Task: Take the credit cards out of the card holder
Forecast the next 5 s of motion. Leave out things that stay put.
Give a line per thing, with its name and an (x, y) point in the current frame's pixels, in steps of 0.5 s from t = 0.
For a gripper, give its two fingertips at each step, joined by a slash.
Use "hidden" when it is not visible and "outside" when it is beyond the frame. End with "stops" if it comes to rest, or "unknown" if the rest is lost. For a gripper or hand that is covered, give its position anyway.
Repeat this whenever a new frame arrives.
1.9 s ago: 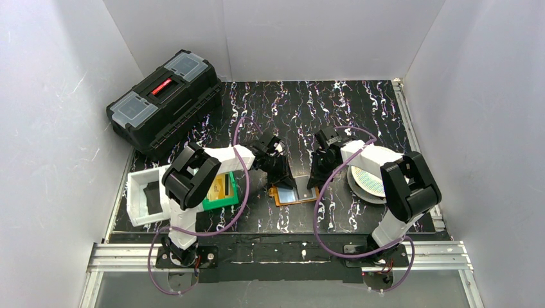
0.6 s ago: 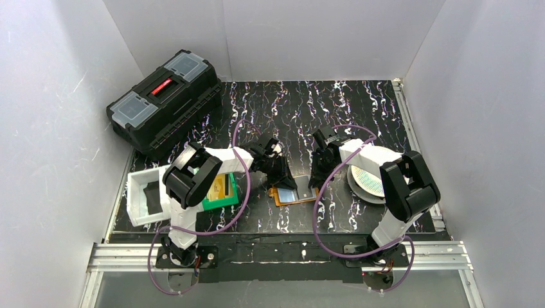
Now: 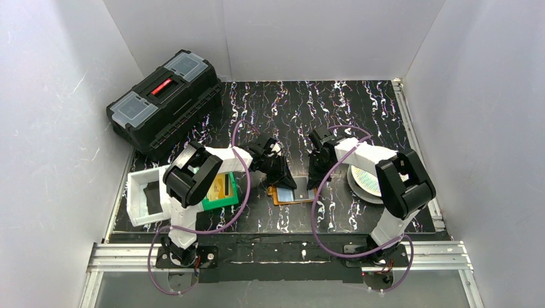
black credit card: (301, 189) (300, 189) (296, 191) (299, 190) (301, 189) (301, 189) (300, 189) (299, 190) (298, 190) (293, 191) (286, 189)
robot's left gripper: (294, 187)/(296, 186) (294, 187)/(295, 187) (289, 190)/(290, 189) (289, 190)/(290, 190) (292, 188)/(292, 188) (294, 187)/(294, 187) (291, 191)/(292, 190) (292, 190)/(292, 190) (292, 190)/(292, 190) (286, 190)/(286, 190) (282, 190)/(282, 190)

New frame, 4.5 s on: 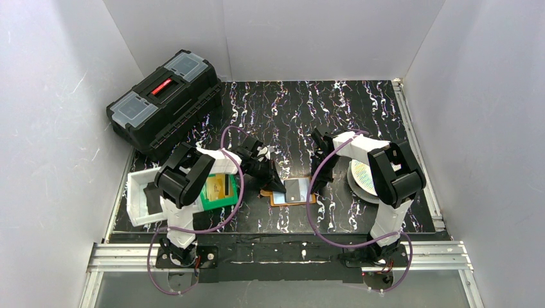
black credit card: (293, 191) (286, 189) (280, 187) (273, 185) (276, 169) (279, 156) (278, 152) (270, 154) (264, 157) hidden hidden
robot's left gripper: (284, 190)/(284, 190) (279, 190)/(279, 190) (273, 187)/(273, 187) (269, 181)/(269, 181) (269, 162)/(269, 162) (274, 147)/(274, 147) (272, 148)/(273, 147) (274, 147)/(274, 145) (265, 151)/(265, 151) (198, 173)/(198, 173) (149, 185)/(149, 185)
robot's right gripper: (311, 192)/(312, 193) (311, 193)/(312, 193) (311, 192)/(312, 193) (310, 188)/(314, 189) (290, 156)/(308, 164) (281, 152)/(288, 158) (281, 150)/(281, 150) (277, 150)/(277, 150) (274, 152)/(286, 165) (284, 160)/(301, 169) (289, 169)/(307, 177)

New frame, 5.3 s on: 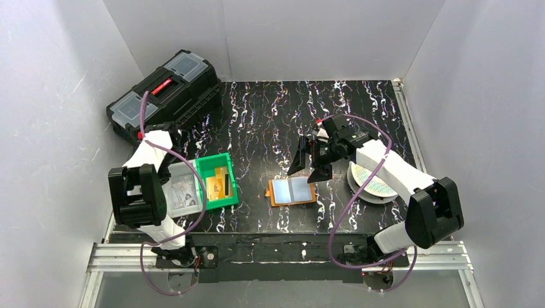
robot's left gripper: (139, 193)/(146, 192) (137, 191)/(158, 187) (212, 171)/(231, 168) (278, 180)/(295, 182) (293, 183)/(306, 188) (295, 189)/(303, 192) (296, 189)/(296, 189) (296, 190)/(296, 190) (296, 190)/(296, 190) (291, 189)/(296, 189) (274, 189)/(277, 190)
robot's right gripper: (288, 173)/(307, 181) (289, 173)/(307, 180) (296, 172)/(317, 180) (324, 172)/(343, 185) (327, 176)/(346, 190) (327, 176)/(347, 190) (322, 181)/(342, 193) (307, 190)/(318, 195) (302, 190)/(307, 192) (304, 190)/(304, 190) (307, 185)/(307, 185)

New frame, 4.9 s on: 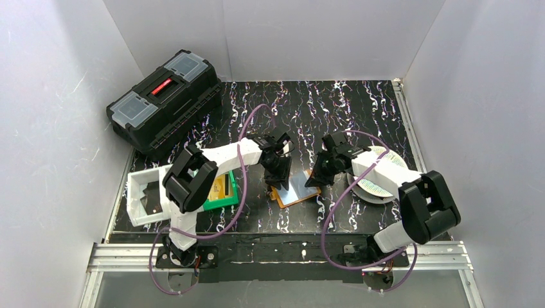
robot's left gripper: (282, 187)/(287, 188) (274, 190)/(275, 190) (267, 187)/(268, 187) (264, 181)/(265, 181) (283, 176)/(292, 177) (296, 186)/(308, 191) (297, 190)/(307, 196) (296, 193)/(297, 193) (296, 193)/(296, 193) (296, 193)/(297, 193) (273, 187)/(280, 188)
robot's right gripper: (307, 185)/(307, 185) (301, 190)/(301, 190) (283, 188)/(293, 191) (273, 190)/(290, 194) (299, 165)/(318, 176) (324, 181)/(343, 195) (324, 182)/(343, 196) (319, 184)/(338, 198) (305, 191)/(314, 196) (304, 193)/(304, 193) (302, 191)/(302, 191)

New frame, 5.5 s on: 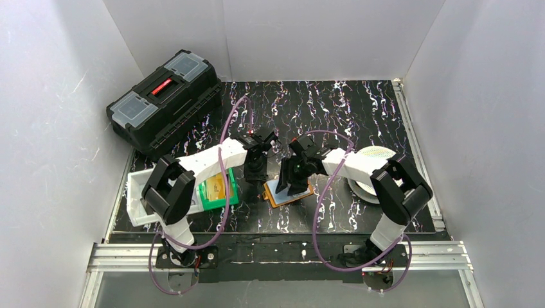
robot's left gripper: (258, 183)/(261, 184) (258, 178)/(261, 178) (281, 177)/(284, 177) (288, 183)/(292, 182) (287, 186)/(291, 185) (286, 186)/(289, 185) (283, 190)/(286, 189) (285, 190)/(286, 190) (279, 191)/(281, 190) stops
robot's right gripper: (276, 191)/(288, 194) (270, 190)/(288, 195) (296, 175)/(310, 179) (305, 186)/(307, 186) (301, 190)/(303, 191) (298, 193)/(300, 194) stops

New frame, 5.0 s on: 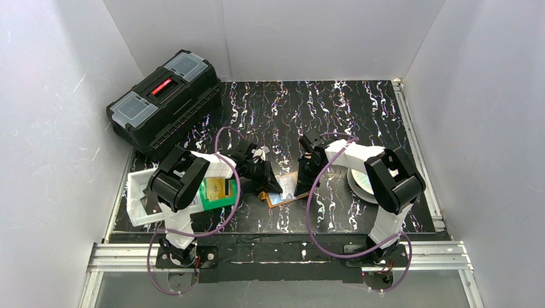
silver credit card: (288, 187) (285, 188) (278, 190) (272, 190) (266, 184) (261, 178) (235, 167) hidden (185, 192) stops
robot's left gripper: (281, 191)/(282, 191) (278, 192)/(278, 192) (271, 194)/(271, 194) (266, 191)/(266, 191) (262, 185)/(262, 185) (258, 176)/(258, 176) (227, 166)/(227, 166) (180, 181)/(180, 181) (178, 189)/(183, 188) (179, 184)/(193, 182) (207, 163)/(221, 160)
robot's right gripper: (295, 195)/(296, 195) (295, 195)/(295, 195) (293, 195)/(293, 195) (293, 195)/(293, 195) (294, 189)/(298, 190) (284, 171)/(300, 176) (283, 171)/(299, 176) (283, 173)/(298, 177) (285, 176)/(301, 179) (286, 177)/(307, 180) (288, 176)/(310, 179)

